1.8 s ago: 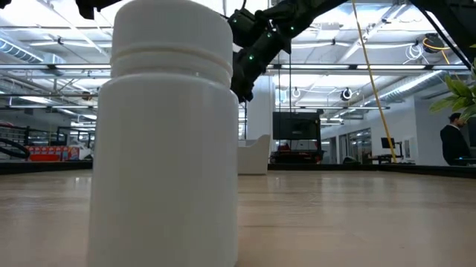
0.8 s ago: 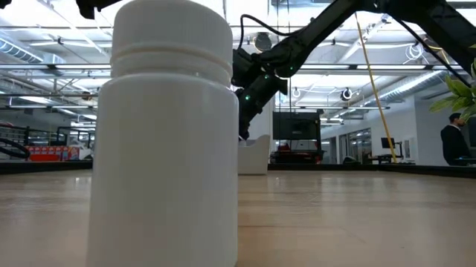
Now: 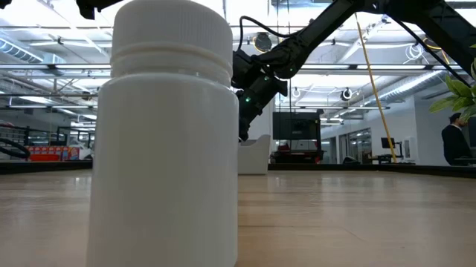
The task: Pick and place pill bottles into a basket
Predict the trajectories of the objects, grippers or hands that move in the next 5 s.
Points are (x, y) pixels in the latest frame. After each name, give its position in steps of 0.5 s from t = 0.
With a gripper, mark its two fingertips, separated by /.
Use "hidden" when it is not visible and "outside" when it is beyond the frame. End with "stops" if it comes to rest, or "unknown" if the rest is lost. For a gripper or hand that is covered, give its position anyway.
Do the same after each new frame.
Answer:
robot's left gripper: outside outside outside outside outside outside outside outside outside outside (85, 2)/outside
robot's right gripper: (211, 147)/(216, 150) (208, 147)/(213, 149) (207, 134)/(213, 137) (201, 81)/(206, 89) outside/(207, 20) outside outside outside outside outside outside

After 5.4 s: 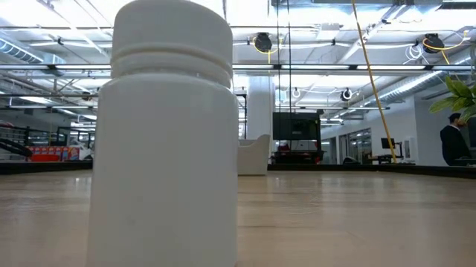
white pill bottle: hidden hidden hidden hidden hidden hidden hidden hidden hidden (1, 120) (47, 50)
robot's left gripper: outside outside outside outside (13, 76)/outside (18, 101)/outside (21, 139)/outside (26, 157)/outside (28, 147)/(0, 137) (61, 124)/(38, 111) (94, 38)/(79, 14)

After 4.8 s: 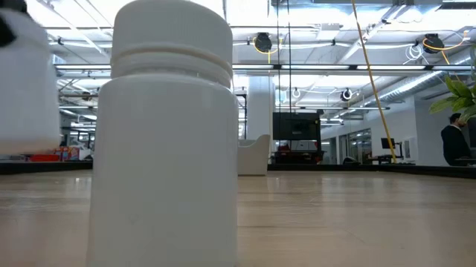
white pill bottle: (19, 83) (89, 1) hidden hidden (196, 11) hidden (225, 65) (231, 83) (241, 115) (246, 138) (246, 154)
robot's left gripper: (83, 91)/(63, 72) outside outside outside outside (213, 16)/(218, 9) (220, 38)/(225, 32) (238, 76)/(244, 71) (243, 107)/(249, 105) (253, 121)/(259, 120) (251, 135)/(257, 134)

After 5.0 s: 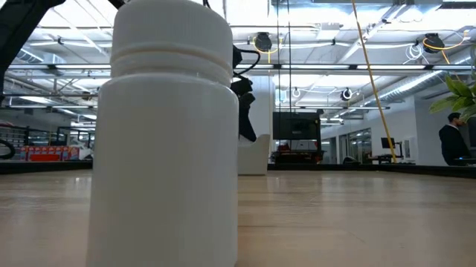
robot's left gripper: (251, 135)/(257, 134) (251, 138)/(258, 137) (251, 138)/(258, 137) (250, 138)/(259, 137) (247, 110)/(257, 106) (234, 16)/(240, 0) outside outside outside outside outside

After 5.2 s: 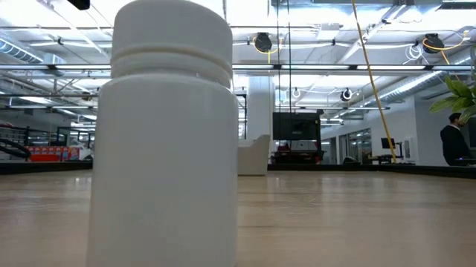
white pill bottle: (165, 139) (165, 139) (165, 139) (165, 139) (165, 139) (165, 139) (165, 139) (164, 142) (157, 143) (148, 110) (148, 39)
robot's right gripper: outside outside outside outside/(205, 25) outside/(193, 81) (225, 17)/(189, 93) (233, 92)/(194, 129) (232, 108)/(200, 130) (228, 127)/(208, 134) (222, 106)/(200, 124) (190, 45)/(182, 68)

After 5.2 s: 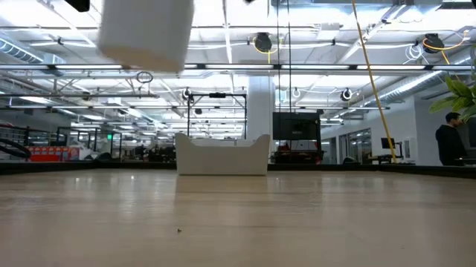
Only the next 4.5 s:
white pill bottle: (148, 11) hidden hidden hidden hidden hidden hidden hidden (317, 42) (291, 6)
robot's right gripper: outside/(186, 5) outside outside outside outside outside outside (324, 31)/(332, 34) (321, 26)/(328, 30) outside

